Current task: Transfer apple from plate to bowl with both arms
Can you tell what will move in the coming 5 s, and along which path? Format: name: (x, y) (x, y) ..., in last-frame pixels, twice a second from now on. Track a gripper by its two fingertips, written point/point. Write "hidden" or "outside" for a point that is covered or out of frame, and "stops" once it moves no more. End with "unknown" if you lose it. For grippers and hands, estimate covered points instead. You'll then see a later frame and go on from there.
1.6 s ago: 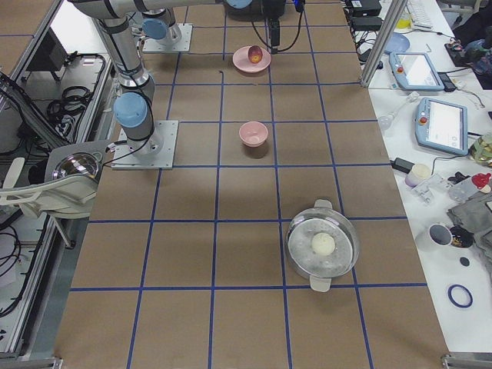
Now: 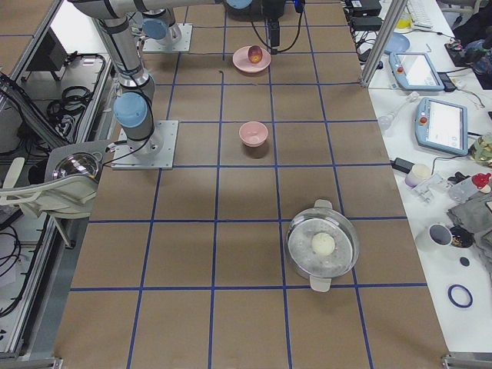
red-yellow apple: (255, 55) (255, 55) (255, 55) (255, 55) (255, 55) (259, 51) (263, 47) hidden hidden hidden hidden
small pink bowl: (253, 134) (253, 134) (253, 134) (253, 134) (253, 134) (253, 134) (254, 133) (258, 116) (262, 100) (262, 92) (260, 93)
left gripper: outside outside outside outside (258, 59)/(258, 52) (261, 56)/(261, 49) (266, 51)/(266, 45) (268, 51)/(268, 44) (269, 50)/(269, 43) (268, 52)/(268, 46) (265, 58)/(265, 52)
right gripper: (274, 55)/(274, 48) (278, 61)/(278, 55) (277, 84)/(278, 77) (271, 112)/(272, 104) (260, 145)/(261, 136) (257, 150)/(258, 144) (257, 146)/(258, 143) (258, 129)/(259, 126) (260, 111)/(261, 108) (261, 105)/(262, 101) (262, 110)/(263, 104)

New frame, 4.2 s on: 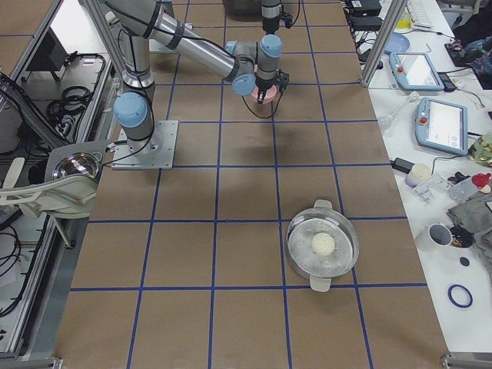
red-yellow apple: hidden hidden hidden hidden (258, 78) (258, 84) (258, 90) stops
left gripper: (270, 49)/(270, 43) (267, 55)/(267, 49) (264, 61)/(264, 55) (263, 71)/(263, 65) (262, 82)/(262, 75) (264, 83)/(264, 75) (266, 84)/(266, 75) outside outside outside outside
right gripper: (261, 103)/(261, 100) (261, 107)/(262, 102) (262, 112)/(263, 105) (266, 97)/(267, 89) (271, 76)/(272, 69) (272, 63)/(272, 57) (272, 51)/(272, 45) (274, 49)/(274, 43) (276, 50)/(276, 44) stops

